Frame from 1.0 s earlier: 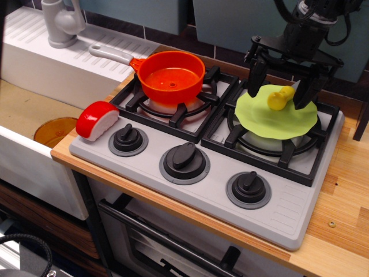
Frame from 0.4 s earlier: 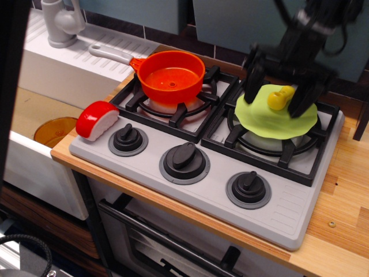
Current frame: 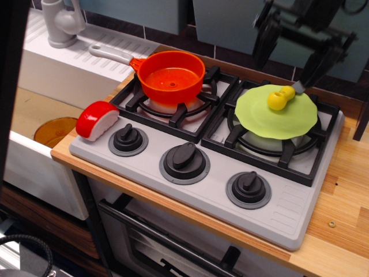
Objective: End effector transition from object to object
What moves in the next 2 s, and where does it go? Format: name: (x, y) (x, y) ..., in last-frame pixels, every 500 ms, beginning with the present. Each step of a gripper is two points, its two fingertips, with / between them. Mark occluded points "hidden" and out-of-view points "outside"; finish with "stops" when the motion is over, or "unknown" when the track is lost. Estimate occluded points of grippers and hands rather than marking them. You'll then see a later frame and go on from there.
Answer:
black robot gripper: (258, 68)/(302, 87) (228, 50)/(282, 68) (167, 40)/(218, 57) (136, 52)/(181, 72) (99, 74)/(139, 96)

